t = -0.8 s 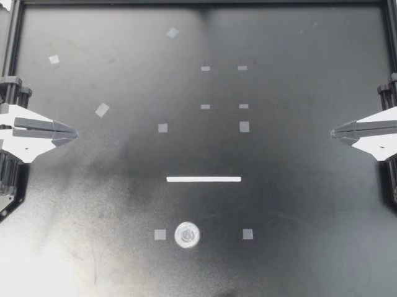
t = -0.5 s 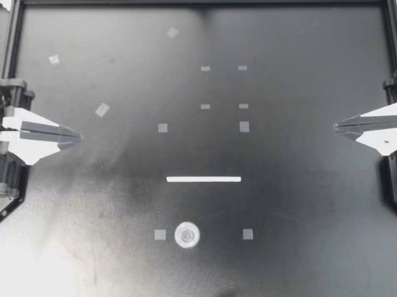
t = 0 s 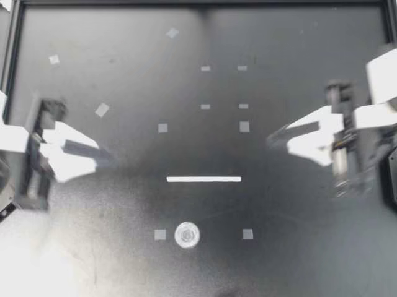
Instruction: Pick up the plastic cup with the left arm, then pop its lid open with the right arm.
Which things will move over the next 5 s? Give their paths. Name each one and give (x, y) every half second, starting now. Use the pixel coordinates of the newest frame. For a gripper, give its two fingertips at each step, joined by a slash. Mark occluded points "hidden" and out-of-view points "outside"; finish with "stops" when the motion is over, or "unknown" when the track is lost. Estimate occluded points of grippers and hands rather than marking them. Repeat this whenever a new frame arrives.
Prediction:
clear plastic cup: (187, 235) (187, 235) (187, 235) (187, 235) (188, 235) (189, 234) (191, 234) (190, 235) (189, 235) (186, 228) (185, 210)
clear plastic lid: (187, 235) (187, 235) (187, 235) (188, 235) (188, 235) (191, 234) (197, 234) (196, 236) (195, 237) (192, 229) (189, 211)
robot's left gripper: (103, 154)/(103, 154) (148, 211)/(147, 214) (158, 212)/(153, 240) (170, 214)/(165, 244) (178, 216)/(173, 247) (181, 217)/(177, 247) (184, 218)/(180, 248) (186, 219)/(182, 248) (186, 227)/(184, 241) (184, 217)/(182, 232) (179, 188)/(178, 203)
robot's right gripper: (280, 136)/(280, 136) (228, 207)/(228, 207) (201, 224)/(201, 224) (201, 225)/(201, 225) (202, 227)/(202, 227) (202, 228)/(202, 228) (207, 231)/(207, 231) (208, 231)/(208, 231) (208, 231)/(208, 231) (226, 210)/(226, 210) (218, 211)/(217, 191)

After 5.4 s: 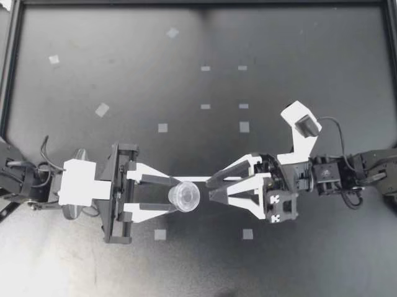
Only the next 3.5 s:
clear plastic cup: (184, 196) (184, 197) (182, 196) (165, 178) (157, 175) (148, 171) stops
clear plastic lid: (187, 196) (186, 197) (215, 240) (213, 246) stops
robot's left gripper: (177, 186)/(176, 202) (176, 187)/(176, 203) (175, 187)/(174, 202) (162, 173)/(161, 189) (145, 165)/(144, 182) stops
robot's right gripper: (220, 195)/(215, 177) (212, 200)/(205, 185) (242, 179)/(224, 157) (240, 185)/(230, 145) (235, 187)/(227, 148) stops

